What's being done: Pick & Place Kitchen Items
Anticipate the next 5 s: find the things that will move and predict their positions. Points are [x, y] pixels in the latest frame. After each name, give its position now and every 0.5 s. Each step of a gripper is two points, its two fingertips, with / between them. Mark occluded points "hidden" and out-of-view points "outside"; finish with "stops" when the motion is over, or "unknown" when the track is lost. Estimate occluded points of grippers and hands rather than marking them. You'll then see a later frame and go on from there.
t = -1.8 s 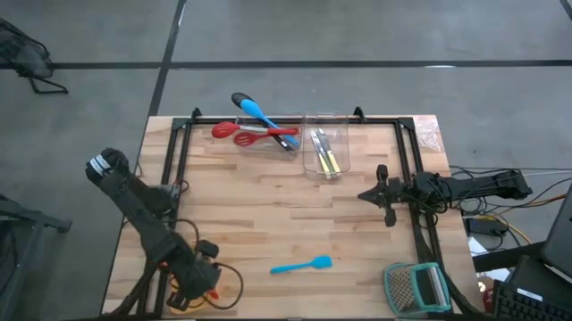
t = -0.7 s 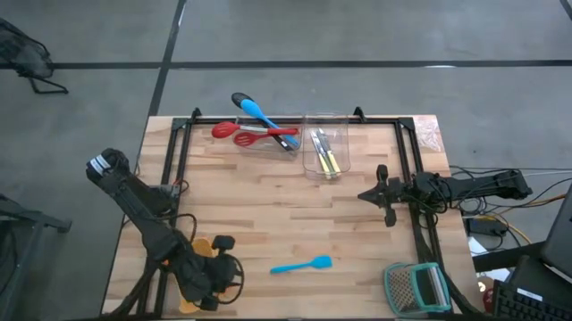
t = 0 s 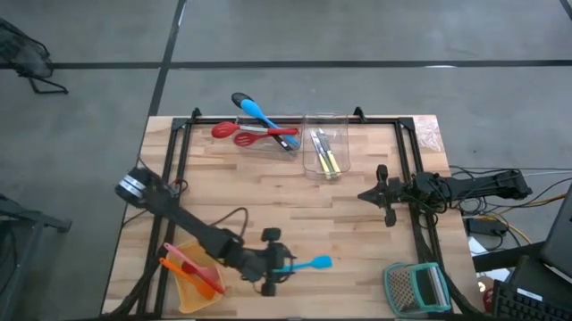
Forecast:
blue silicone spatula: [303, 265] [303, 265] [303, 265] [303, 263] [303, 261] hidden [203, 277] [203, 278] stops
robot's left gripper: [296, 257]/[295, 272] [324, 257]/[325, 275] [326, 252]/[328, 269] [324, 252]/[325, 262] [322, 262]/[322, 267] [288, 273]/[285, 277] [239, 287]/[236, 291] [215, 283]/[213, 287] [218, 287]/[216, 294] [232, 264]/[230, 277] [261, 258]/[261, 258]

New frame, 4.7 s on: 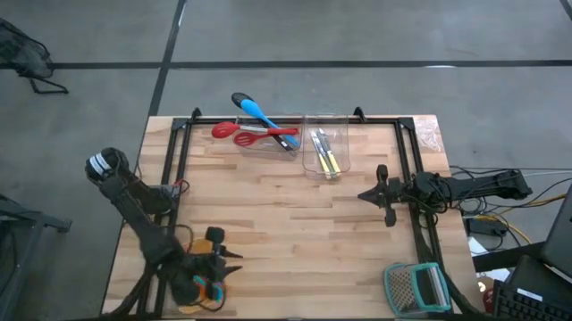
robot's left gripper: [241, 257]/[240, 267] [267, 238]/[267, 239] [250, 204]/[250, 204] [235, 197]/[235, 198] [227, 194]/[227, 195] [219, 194]/[218, 195] [222, 198]/[222, 199] stops

